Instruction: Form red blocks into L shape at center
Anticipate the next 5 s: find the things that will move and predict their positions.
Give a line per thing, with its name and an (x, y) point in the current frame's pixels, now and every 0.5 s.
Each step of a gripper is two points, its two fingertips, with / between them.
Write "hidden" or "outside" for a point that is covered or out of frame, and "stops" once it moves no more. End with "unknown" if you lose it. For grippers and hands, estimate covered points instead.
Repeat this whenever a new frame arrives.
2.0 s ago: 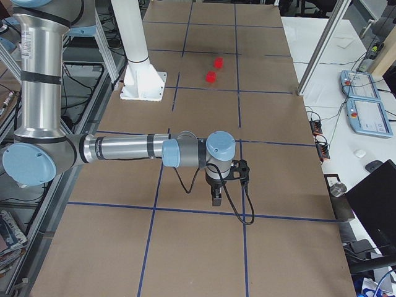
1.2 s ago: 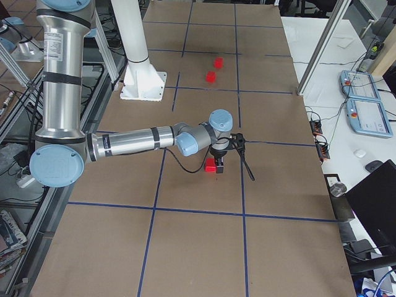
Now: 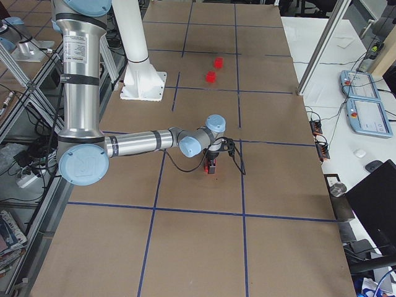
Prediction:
red block: (210, 165) (215, 146) (219, 128) (221, 111) (217, 98) (213, 85) stops
robot's left gripper: outside outside outside outside outside outside outside/(214, 0) outside/(214, 0) outside outside outside
robot's right gripper: (207, 159)/(209, 173) (208, 160)/(210, 171) (214, 140)/(216, 147) (219, 104)/(219, 111) (216, 87)/(215, 92) (212, 85)/(211, 90) (210, 86)/(209, 91) (211, 85)/(210, 91) (221, 77)/(221, 87) (246, 91)/(249, 102) (259, 131)/(266, 146)

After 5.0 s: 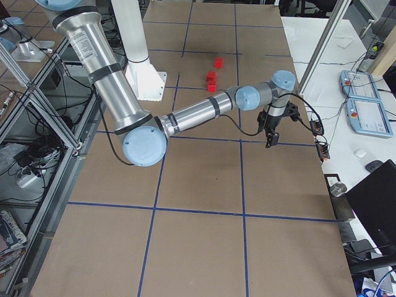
red block: (211, 77) (211, 77) (211, 77) (211, 77) (211, 77) (211, 77) (211, 77) (217, 76) (224, 76) (224, 80) (221, 86)
robot's left gripper: outside (229, 5)/(226, 9) (223, 28)/(221, 32) (214, 52)/(212, 58) (211, 67)/(210, 75) (211, 72)/(210, 80) (210, 75)/(210, 82) (212, 76)/(212, 81) (222, 74)/(222, 79) (225, 81)/(225, 86) (220, 84)/(220, 90)
robot's right gripper: (259, 131)/(266, 146) (233, 173)/(240, 192) (213, 187)/(219, 208) (214, 186)/(219, 207) (213, 187)/(218, 208) (213, 186)/(218, 207) (214, 186)/(219, 207) stops

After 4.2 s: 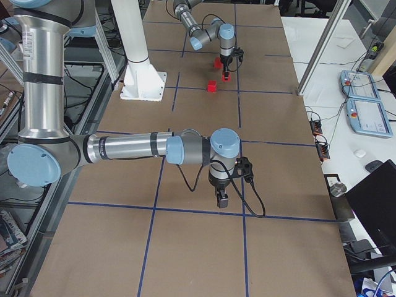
red block: (226, 76) (223, 82) (221, 86) stops
robot's left gripper: (225, 76)/(225, 81) (223, 83)/(223, 88) (220, 85)/(220, 90) (219, 85)/(219, 91) (219, 86)/(218, 91) (219, 86)/(218, 91) (219, 86)/(218, 91) (219, 86)/(218, 92) (218, 85)/(217, 92) (224, 74)/(223, 82) (227, 55)/(225, 62)

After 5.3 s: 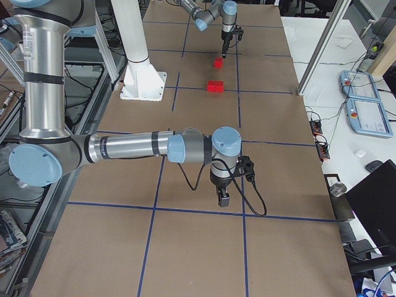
red block: (218, 62) (218, 62) (218, 62) (218, 63) (218, 64) (218, 65) (218, 66) (222, 64) (222, 64) (222, 66) (221, 71)
robot's left gripper: (225, 52)/(223, 59) (221, 56)/(219, 63) (217, 60)/(214, 67) (216, 63)/(214, 69) (217, 65)/(215, 70) (218, 65)/(217, 70) (219, 66)/(218, 71) (222, 65)/(222, 70) (221, 64)/(224, 68) (220, 67)/(226, 69) (220, 75)/(228, 75)

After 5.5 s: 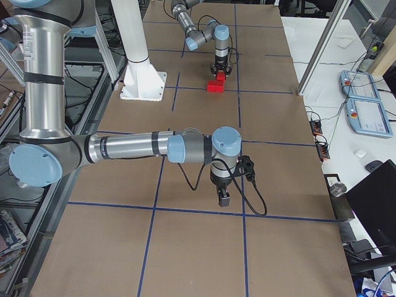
robot's left gripper: (216, 80)/(224, 80) (214, 81)/(221, 82) (214, 81)/(222, 82) (215, 82)/(223, 82) (215, 82)/(223, 83) (215, 82)/(223, 83) (214, 81)/(225, 82) (214, 70)/(226, 73) (212, 46)/(218, 53) (222, 27)/(221, 34) (223, 2)/(220, 7)

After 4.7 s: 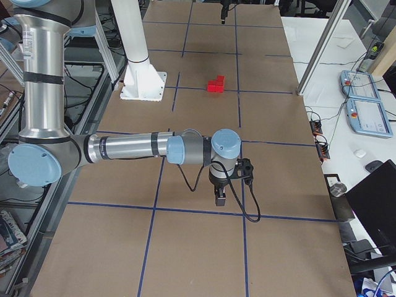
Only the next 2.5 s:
robot's left gripper: (225, 18)/(222, 24) outside/(218, 3) outside/(213, 0) stops

